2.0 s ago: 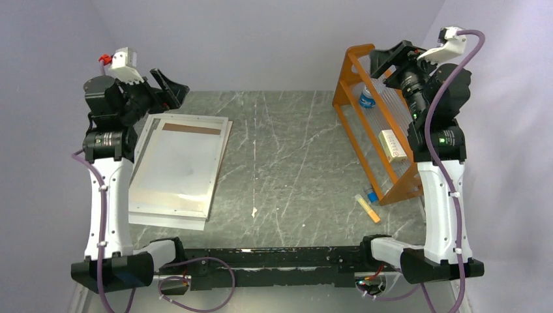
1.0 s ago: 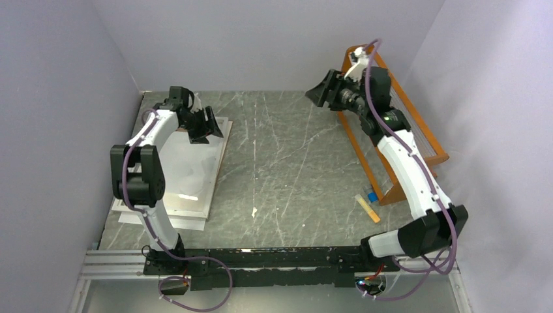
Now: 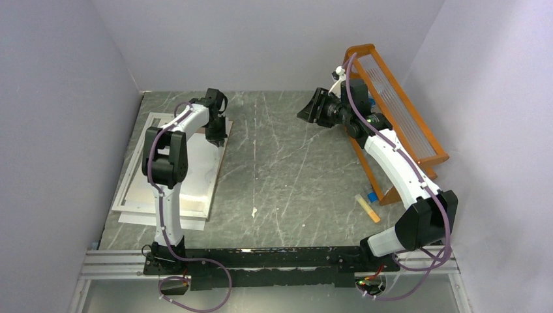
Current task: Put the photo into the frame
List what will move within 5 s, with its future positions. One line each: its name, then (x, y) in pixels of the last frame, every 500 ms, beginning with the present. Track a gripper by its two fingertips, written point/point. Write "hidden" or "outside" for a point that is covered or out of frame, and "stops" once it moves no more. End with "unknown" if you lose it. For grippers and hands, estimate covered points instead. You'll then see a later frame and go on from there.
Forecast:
white picture frame: (175, 163) (180, 163) (191, 163) (196, 163) (196, 163) (196, 163) (201, 164) (233, 170) (255, 171) (274, 169) (285, 168)
clear plastic sheet: (176, 170) (178, 170) (182, 170) (183, 170) (183, 170) (183, 170) (186, 171) (208, 173) (221, 173) (229, 173) (229, 172)
cream mat border: (176, 164) (178, 164) (182, 162) (183, 162) (183, 162) (183, 162) (187, 162) (210, 166) (223, 167) (229, 165) (229, 165)
white photo sheet: (175, 178) (175, 178) (178, 177) (179, 177) (179, 177) (179, 177) (183, 178) (208, 184) (223, 184) (231, 182) (231, 182)
robot's left gripper: (221, 146)/(222, 146) (224, 134)/(224, 134) (246, 130)/(246, 130) (247, 139)/(256, 138) (172, 131)/(187, 123) (166, 141)/(179, 131) (163, 141)/(176, 131) (163, 143)/(175, 132) (188, 154)/(192, 149) (190, 158)/(195, 153) (183, 152)/(189, 146)
robot's right gripper: (299, 114)/(308, 117) (301, 116)/(310, 120) (307, 128)/(316, 132) (302, 144)/(314, 150) (247, 156)/(263, 158) (240, 152)/(256, 153) (245, 154)/(250, 154) (269, 156)/(271, 156) (299, 150)/(301, 149) (313, 148)/(316, 147) (327, 145)/(330, 144)

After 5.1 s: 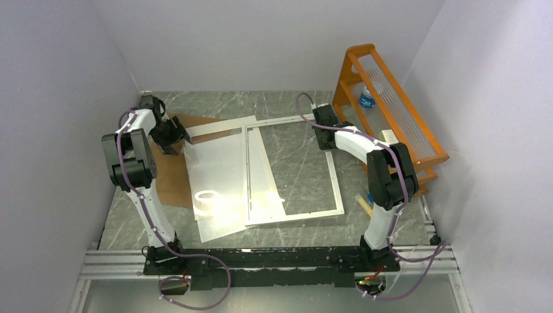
clear plastic sheet: (229, 171) (230, 172) (231, 170) (233, 168) (218, 155) (193, 136) (187, 127) (185, 120) (192, 109) (205, 92) (212, 70)
cream mat border: (229, 165) (229, 165) (231, 165) (233, 165) (227, 162) (216, 158) stops
white photo sheet: (231, 182) (231, 182) (233, 182) (235, 182) (229, 179) (217, 175) stops
robot's left gripper: (177, 154)/(191, 143) (179, 160)/(190, 150) (187, 161)/(193, 152) (195, 161)/(195, 161) (177, 150)/(177, 150) (146, 124)/(146, 124) (141, 112)/(141, 112) (136, 101)/(136, 101) (142, 84)/(142, 84) (158, 65)/(158, 65) (158, 45)/(158, 45)
robot's right gripper: (327, 145)/(330, 145) (328, 149)/(338, 146) (293, 143)/(306, 140) (272, 158)/(283, 157) (274, 161)/(286, 160) (269, 160)/(283, 159) (287, 173)/(302, 171) (304, 173)/(320, 172) (292, 157)/(309, 158) (267, 114)/(287, 116) (258, 86)/(275, 89)

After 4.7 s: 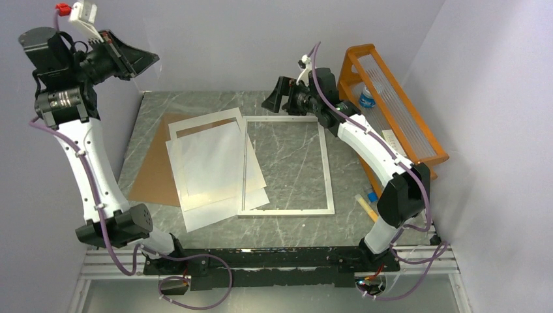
clear plastic sheet: (211, 83) (213, 65) (213, 59) (211, 60) (207, 66) (207, 71) (224, 80) (261, 123) (267, 130) (271, 135) (275, 138)
white photo sheet: (214, 174) (214, 174) (214, 174) (214, 174) (214, 174) (214, 174) (214, 174) (214, 174) (209, 175) (204, 176) (200, 176)
robot's left gripper: (156, 55)/(156, 55) (159, 44)/(159, 44) (157, 39)/(157, 39) (154, 32)/(154, 32) (150, 26)/(150, 26) (151, 31)/(151, 31) (155, 63)/(159, 51) (175, 148)/(185, 132) (205, 169)/(214, 156) (185, 181)/(197, 168) (168, 184)/(183, 173)
robot's right gripper: (263, 104)/(282, 107) (260, 79)/(274, 81) (263, 71)/(272, 70) (255, 69)/(258, 67) (252, 80)/(250, 80) (253, 92)/(252, 92) (279, 92)/(279, 92) (307, 112)/(307, 112) (311, 109)/(311, 109) (318, 104)/(318, 104) (322, 97)/(322, 97)

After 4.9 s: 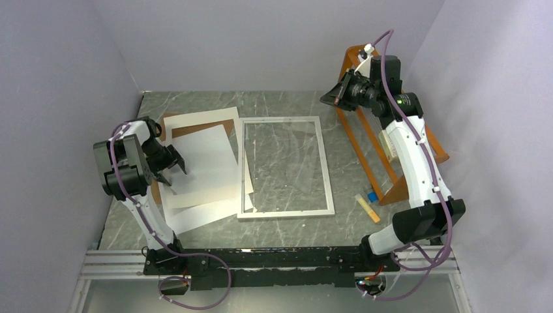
clear plastic sheet: (275, 138) (273, 134) (278, 117) (275, 140) (273, 158) (268, 166) (265, 172) (265, 170) (267, 173) (272, 170) (272, 169)
robot's left gripper: (170, 185)/(185, 174) (166, 173)/(182, 161) (165, 153)/(181, 140) (167, 151)/(182, 139) (182, 159)/(194, 145) (213, 168)/(225, 156) (220, 176)/(228, 166) (226, 175)/(229, 167) (228, 171)/(229, 163) (228, 174)/(229, 164) (223, 162)/(229, 147)
robot's right gripper: (322, 99)/(322, 99) (314, 94)/(315, 94) (303, 95)/(303, 95) (277, 108)/(277, 108) (292, 138)/(292, 138) (292, 145)/(296, 148) (289, 146)/(296, 157) (284, 153)/(292, 162) (286, 153)/(297, 166) (293, 154)/(296, 158) (304, 152)/(304, 152)

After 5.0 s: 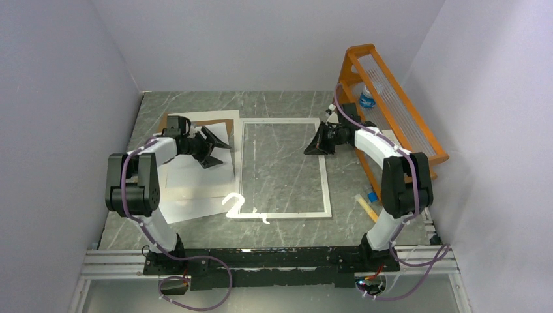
clear plastic sheet: (272, 169) (278, 164) (279, 164) (279, 165) (280, 166) (280, 166) (280, 166) (280, 161) (280, 156) (277, 156) (275, 158)
robot's left gripper: (223, 161)/(230, 147) (226, 177)/(237, 165) (227, 176)/(238, 165) (228, 176)/(238, 167) (230, 176)/(240, 166) (235, 176)/(244, 166) (234, 172)/(239, 168) (233, 171)/(237, 168) (223, 159)/(230, 153) (197, 161)/(207, 152) (198, 163)/(210, 152)
robot's right gripper: (305, 153)/(305, 153) (310, 145)/(310, 145) (309, 142)/(309, 142) (308, 139)/(308, 139) (301, 146)/(313, 150) (299, 151)/(307, 156) (299, 156)/(300, 157) (299, 147)/(299, 147) (292, 127)/(292, 127) (283, 131)/(283, 131) (278, 131)/(278, 131)

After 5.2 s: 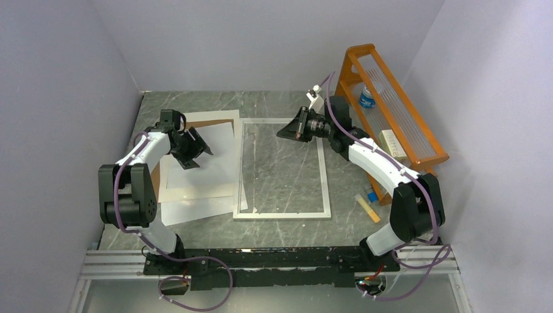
robot's left gripper: (199, 165)/(212, 154) (207, 169)/(219, 157) (218, 169)/(231, 158) (225, 169)/(236, 159) stops
robot's right gripper: (278, 134)/(278, 134) (296, 151)/(297, 151) (300, 163)/(301, 164) (302, 164)/(302, 164) (303, 163)/(303, 163) (302, 164)/(303, 165) (302, 167)/(303, 167) (298, 164)/(309, 168) (306, 164)/(322, 168) (313, 162)/(329, 164) (315, 169)/(326, 170)

